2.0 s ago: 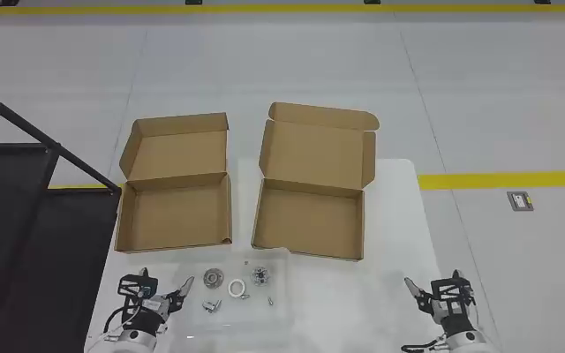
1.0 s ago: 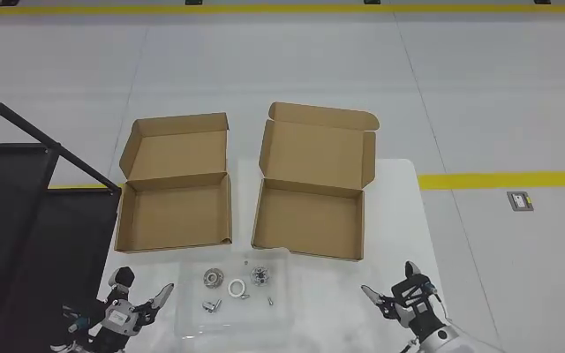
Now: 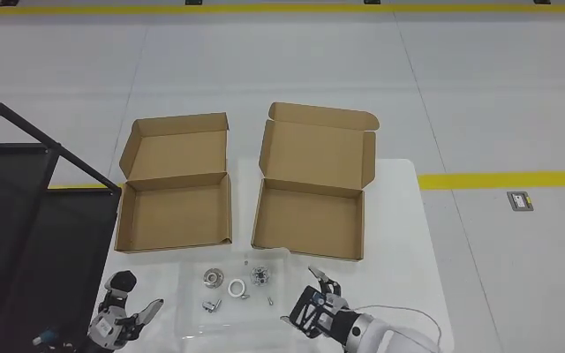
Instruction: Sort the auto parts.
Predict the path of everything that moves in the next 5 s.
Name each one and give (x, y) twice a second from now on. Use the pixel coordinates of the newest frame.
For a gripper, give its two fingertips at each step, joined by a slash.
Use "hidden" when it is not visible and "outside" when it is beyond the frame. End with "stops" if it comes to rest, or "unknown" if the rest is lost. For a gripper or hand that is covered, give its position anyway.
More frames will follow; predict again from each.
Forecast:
perforated round metal hub: (260, 275) (260, 275) (260, 275) (260, 275) (260, 275) (251, 277) (238, 274) (251, 252) (282, 216) hidden (287, 207)
robot's left gripper: (125, 272)/(163, 307) (122, 273)/(152, 309) stops
robot's right gripper: (281, 323)/(314, 266) (250, 320)/(270, 260) (251, 315)/(266, 257) (253, 310)/(264, 256) (254, 304)/(264, 255) (249, 289)/(254, 267) (235, 295)/(241, 270) (249, 234)/(265, 217) (277, 209)/(293, 199) (273, 215)/(302, 196) (248, 238)/(286, 200)

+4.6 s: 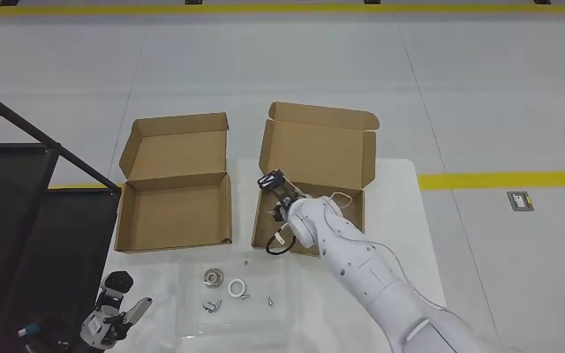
robot's right gripper: (267, 216)/(301, 194) (248, 257)/(285, 213) (241, 300)/(272, 244) (232, 327)/(261, 271) (249, 306)/(265, 282) (256, 309)/(270, 290) (261, 309)/(270, 297) (264, 308)/(271, 299) (248, 284)/(249, 284) (253, 273)/(254, 272) (303, 211)/(303, 211)

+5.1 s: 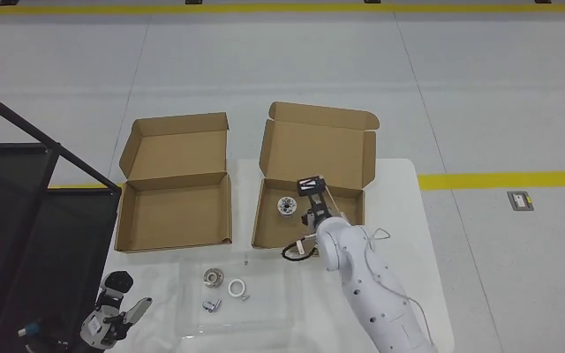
robot's right gripper: (310, 210)/(310, 210) (320, 214)/(326, 213) (303, 213)/(324, 208) (238, 289)/(256, 262) (230, 329)/(256, 270) (244, 312)/(250, 287) (243, 311)/(247, 291) (242, 311)/(245, 295) (240, 308)/(243, 294) (243, 307)/(245, 295) (230, 295)/(230, 294)

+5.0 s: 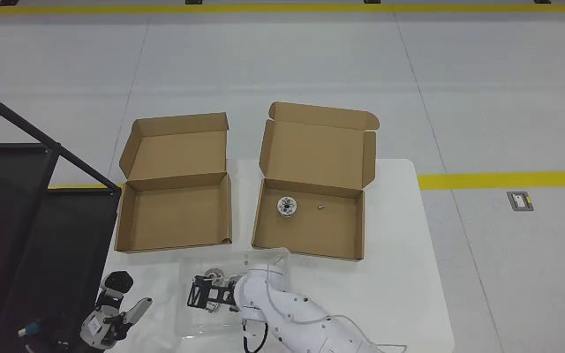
small silver screw: hidden hidden (222, 301) hidden hidden hidden hidden (328, 226) stops
robot's left gripper: (122, 273)/(150, 307) (122, 273)/(150, 307) (122, 273)/(150, 307) (122, 273)/(150, 307) (122, 273)/(150, 307) (122, 273)/(150, 307) (151, 283)/(180, 338) (205, 288)/(237, 351) (211, 270)/(244, 327) (222, 265)/(251, 314) (224, 268)/(241, 292)
robot's right gripper: (230, 295)/(230, 294) (220, 304)/(220, 303) (223, 285)/(223, 284) (308, 212)/(309, 212) (333, 219)/(334, 219) (326, 225)/(344, 217) (296, 224)/(330, 200) (301, 324)/(338, 250) stops

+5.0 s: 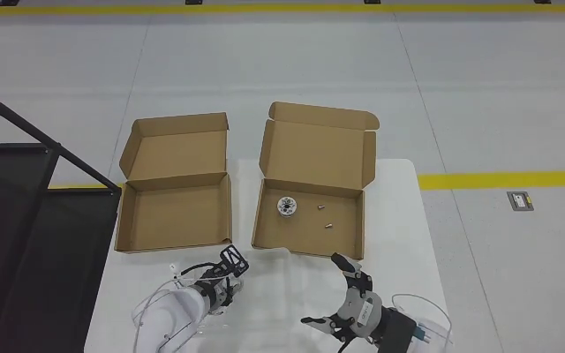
silver metal ring: (234, 283) (234, 283) (234, 283) (234, 283) (243, 284) (229, 283) (216, 278) (202, 253) (167, 216) (159, 214) (160, 213)
robot's left gripper: (224, 268)/(241, 292) (231, 265)/(244, 284) (228, 268)/(239, 285) (231, 271)/(237, 280) (242, 278)/(242, 279) (229, 276)/(229, 277) (220, 276)/(220, 277) (202, 245)/(203, 246) (161, 213)/(162, 213) (150, 210)/(151, 210) (155, 212)/(156, 212)

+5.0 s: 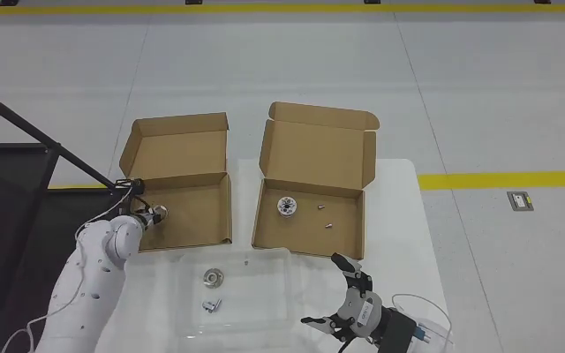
round steel flange: (213, 278) (213, 278) (213, 278) (213, 278) (213, 278) (213, 278) (213, 278) (213, 278) (214, 278) (226, 284) (216, 273)
robot's left gripper: (155, 212)/(156, 212) (140, 202)/(176, 201) (170, 217)/(210, 245) (201, 262)/(221, 319) (203, 270)/(222, 326) (203, 267)/(223, 307) (208, 264)/(223, 294) (209, 269)/(220, 289) (212, 274)/(217, 284) (225, 282)/(228, 289) (215, 270)/(218, 279)

